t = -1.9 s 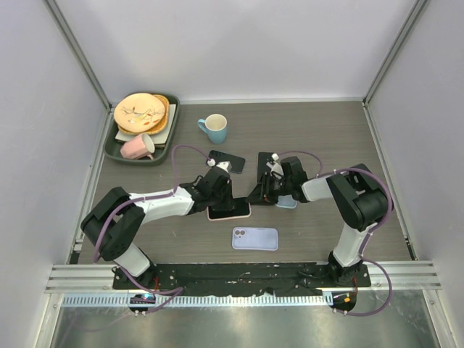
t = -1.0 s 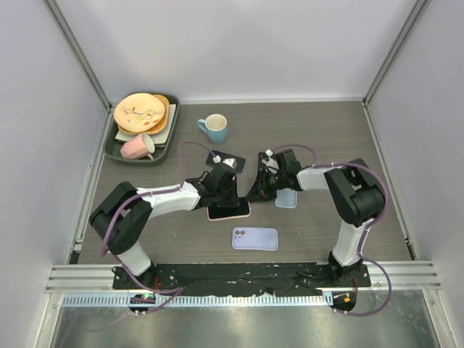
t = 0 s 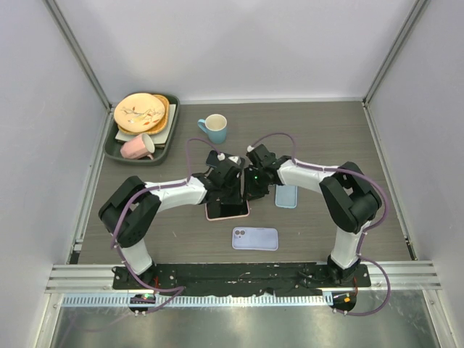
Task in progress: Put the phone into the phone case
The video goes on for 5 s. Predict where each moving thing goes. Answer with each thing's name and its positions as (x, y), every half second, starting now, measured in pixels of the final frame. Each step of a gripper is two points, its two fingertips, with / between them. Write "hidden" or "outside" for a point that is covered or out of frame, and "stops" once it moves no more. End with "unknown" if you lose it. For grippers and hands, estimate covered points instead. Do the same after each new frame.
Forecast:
phone in pink case: (228, 208) (228, 208) (228, 208) (228, 208) (223, 208) (208, 207) (184, 209) (178, 210) (178, 210) hidden hidden
robot's left gripper: (242, 203)/(242, 202) (226, 203)/(228, 203) (204, 193)/(215, 193) (190, 192)/(206, 193) (191, 192)/(207, 192) (192, 193)/(207, 193) (190, 194)/(206, 195) (190, 195)/(205, 195) (193, 199)/(208, 199) (204, 207)/(219, 209) (225, 217)/(237, 219)
robot's right gripper: (245, 203)/(248, 203) (244, 198)/(247, 198) (246, 201)/(254, 199) (249, 209)/(261, 208) (243, 210)/(246, 210) (228, 208)/(231, 207) (203, 209)/(205, 208) (200, 208)/(204, 208) (227, 193)/(234, 192) (286, 182)/(296, 184) (287, 189)/(298, 192)

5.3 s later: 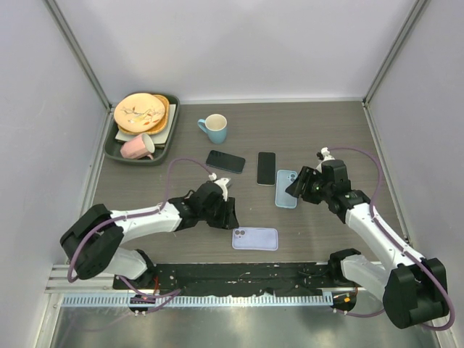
lavender phone case: (255, 239) (257, 239) (256, 232) (254, 225) (246, 212) (240, 211) stops
robot's left gripper: (229, 224)/(238, 225) (235, 231)/(239, 232) (237, 229)/(237, 229) (239, 215)/(240, 215) (226, 203)/(226, 203) (219, 204)/(219, 204) (219, 202)/(219, 202) (208, 196)/(225, 197) (202, 197)/(217, 193) (197, 190)/(211, 185) (198, 171)/(211, 165)
robot's right gripper: (287, 190)/(298, 194) (286, 191)/(296, 194) (284, 191)/(295, 194) (283, 191)/(293, 194) (282, 190)/(292, 194) (281, 192)/(292, 196) (281, 193)/(291, 196) (280, 193)/(292, 196) (278, 191)/(295, 196) (276, 190)/(292, 195) (255, 176)/(270, 179)

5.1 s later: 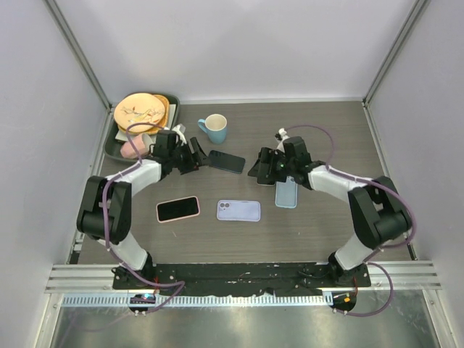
black phone: (225, 162) (225, 162) (225, 162) (225, 163) (227, 169) (227, 178) (222, 179) (217, 173) (214, 169) (216, 168) (219, 167)
robot's left gripper: (198, 168)/(211, 162) (200, 160)/(209, 154) (205, 156)/(212, 153) (208, 159)/(213, 155) (209, 166)/(212, 163) (222, 180)/(225, 178) (218, 183)/(220, 182) (209, 171)/(211, 170) (213, 169)/(214, 169) (217, 166)/(217, 166) (218, 167)/(218, 167)
robot's right gripper: (250, 173)/(265, 177) (239, 163)/(252, 167) (237, 163)/(247, 166) (236, 163)/(244, 166) (240, 168)/(246, 171) (239, 183)/(244, 186) (239, 181)/(246, 183) (241, 173)/(253, 175) (242, 168)/(253, 167) (239, 169)/(246, 167) (235, 171)/(236, 171)

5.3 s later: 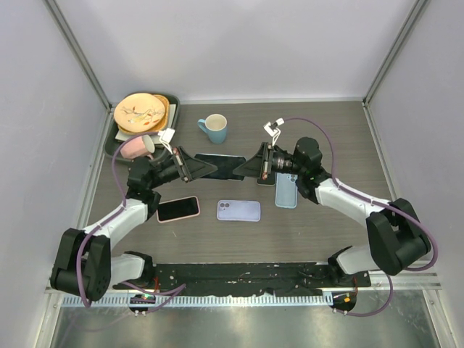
black phone: (220, 167) (225, 172) (232, 178) (246, 177) (251, 193) (244, 204) (239, 205) (238, 205) (237, 206) stops
robot's left gripper: (217, 167)/(217, 167) (212, 170)/(218, 168) (189, 179)/(202, 175) (197, 187)/(213, 188) (204, 194)/(221, 197) (196, 198)/(213, 198) (194, 200)/(212, 201) (195, 200)/(212, 201) (195, 202)/(212, 203) (200, 203)/(215, 204) (218, 208)/(221, 209)
robot's right gripper: (233, 172)/(234, 172) (234, 176)/(234, 176) (243, 181)/(244, 182) (257, 178)/(258, 178) (260, 196)/(261, 196) (253, 208)/(254, 209) (247, 205)/(248, 206) (246, 206)/(247, 206) (246, 209)/(247, 209) stops

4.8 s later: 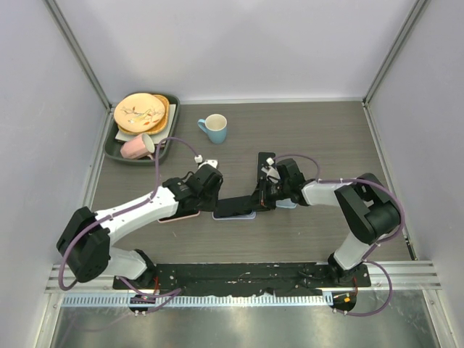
robot's left gripper: (211, 206)/(217, 206) (225, 209)/(226, 209) (229, 209)/(229, 209) (229, 208)/(230, 208) (230, 209)/(230, 209) (229, 209)/(230, 209) (229, 209)/(230, 209) (229, 209)/(230, 209) (229, 209)/(229, 209) (229, 209)/(229, 209) (226, 212)/(227, 212)
robot's right gripper: (244, 210)/(246, 211) (244, 211)/(247, 212) (243, 211)/(249, 213) (241, 211)/(252, 212) (245, 211)/(257, 210) (262, 204)/(274, 202) (257, 208)/(266, 211) (252, 211)/(256, 213) (251, 213)/(255, 214) (252, 215)/(256, 215) (253, 207)/(265, 204)

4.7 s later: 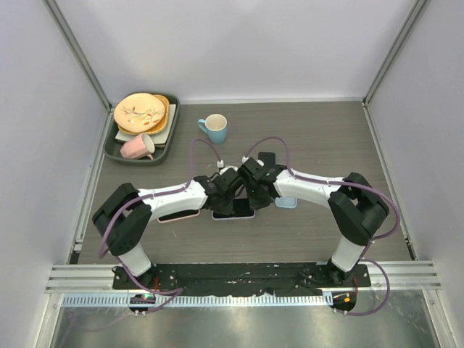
lavender phone case: (233, 209) (233, 209) (233, 209) (233, 208) (231, 208) (228, 208) (228, 209) (228, 209) (228, 209) (228, 206) (228, 200)
black phone: (233, 208) (233, 208) (233, 208) (233, 207) (231, 207) (228, 207) (228, 208) (228, 208) (228, 208) (228, 205) (228, 199)
robot's left gripper: (226, 211)/(226, 211) (226, 212)/(227, 212) (227, 211)/(227, 211) (227, 210)/(227, 210) (229, 208)/(229, 208) (230, 207)/(230, 207) (226, 209)/(230, 209) (206, 204)/(219, 202) (203, 210)/(213, 206) (208, 209)/(212, 207) (210, 202)/(212, 201)
robot's right gripper: (254, 211)/(258, 210) (258, 206)/(270, 205) (251, 203)/(258, 205) (250, 202)/(254, 204) (252, 203)/(253, 203) (246, 201)/(246, 201) (248, 201)/(249, 202) (249, 195)/(262, 197) (249, 204)/(257, 206) (247, 208)/(250, 209) (242, 183)/(244, 183)

